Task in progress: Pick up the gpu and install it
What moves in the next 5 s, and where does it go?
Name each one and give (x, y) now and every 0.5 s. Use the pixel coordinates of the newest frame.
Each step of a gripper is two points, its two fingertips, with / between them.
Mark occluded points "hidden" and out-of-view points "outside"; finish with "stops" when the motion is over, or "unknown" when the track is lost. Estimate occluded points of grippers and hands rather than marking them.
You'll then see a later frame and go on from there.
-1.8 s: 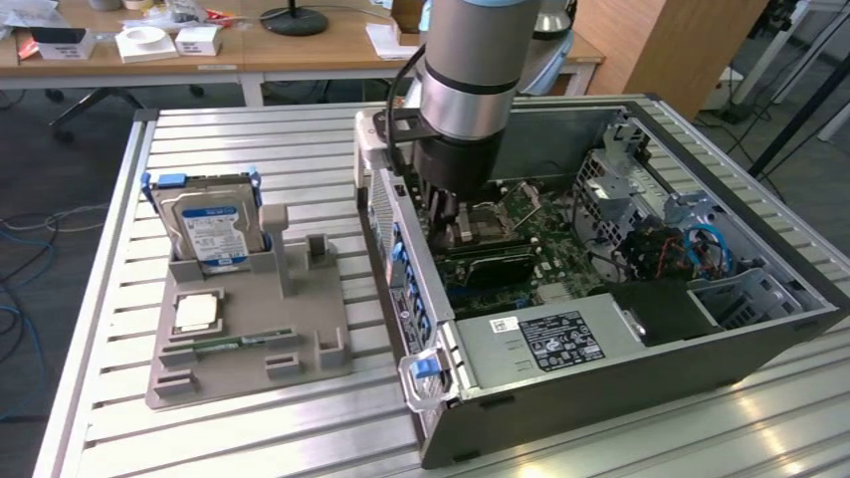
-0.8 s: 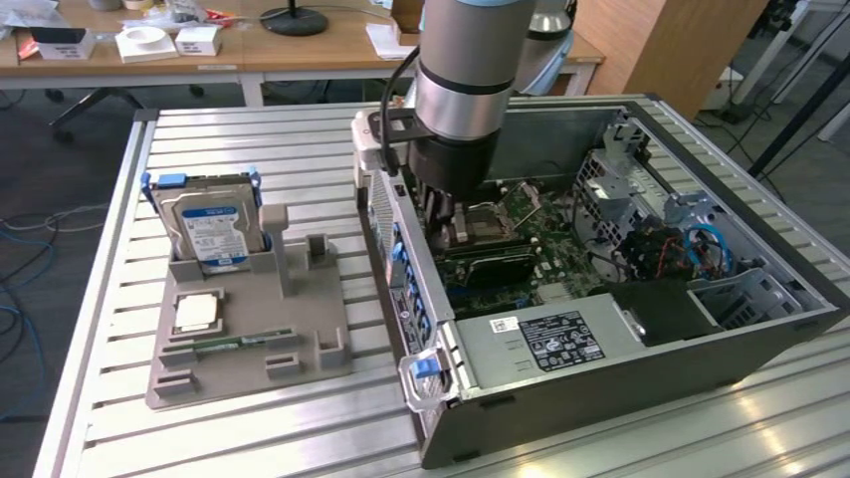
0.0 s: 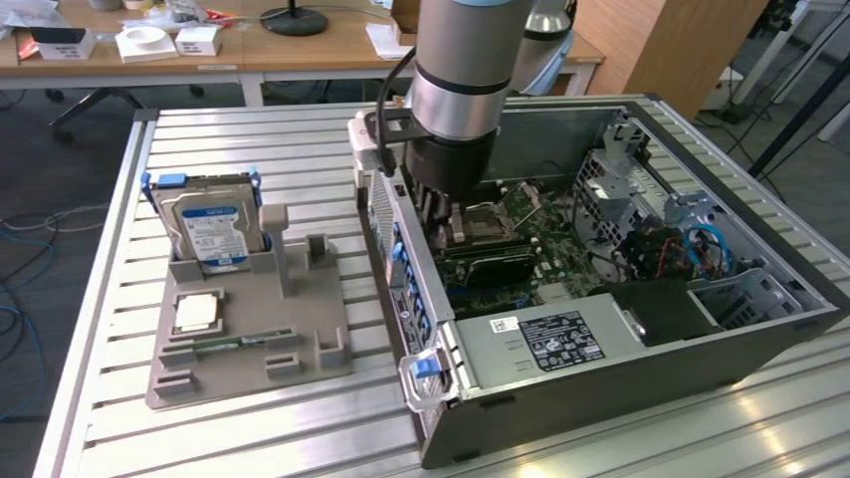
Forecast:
gripper: (429, 253)/(429, 253) (429, 253)/(429, 253) (428, 253)/(428, 253) (428, 253)/(428, 253) (427, 253)/(427, 254) (427, 253)/(427, 253) (435, 252)/(435, 252) (445, 251)/(445, 251) (457, 249)/(457, 249) (458, 249)/(458, 249) (468, 247)/(468, 247)

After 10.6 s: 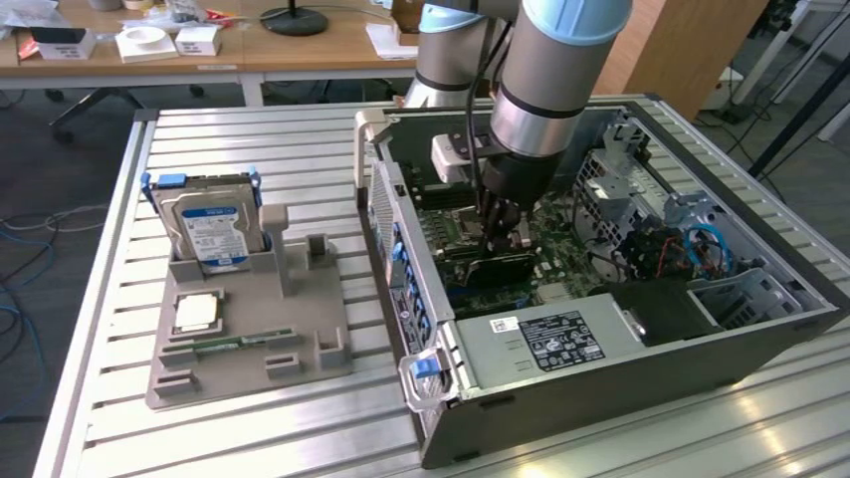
gripper: (486, 255)/(486, 255) (486, 256)/(486, 256) (486, 257)/(486, 257) (486, 257)/(486, 257) (485, 258)/(485, 258) (485, 258)/(485, 258) (485, 258)/(485, 258) (485, 257)/(485, 257) (487, 252)/(487, 252) (489, 245)/(489, 246) (491, 239)/(491, 239)

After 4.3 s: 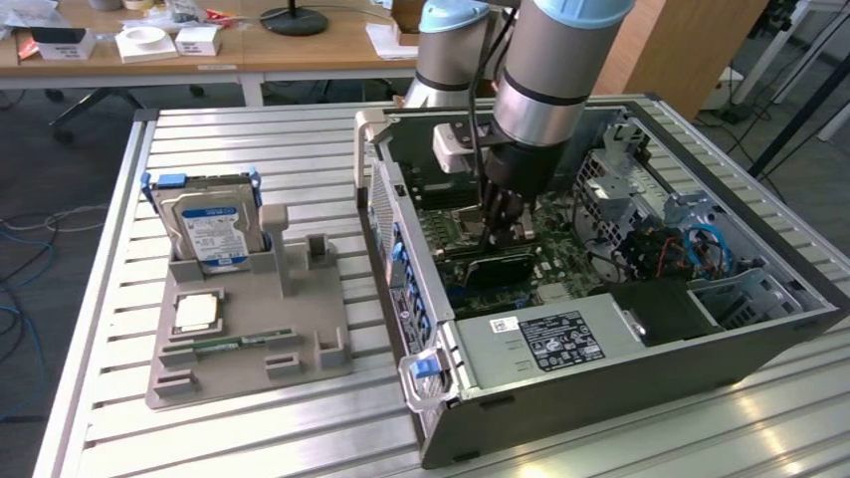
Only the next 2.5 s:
gripper: (488, 248)/(488, 248) (490, 241)/(490, 241) (492, 236)/(492, 236) (494, 232)/(494, 232) (495, 226)/(495, 227) (498, 218)/(498, 218)

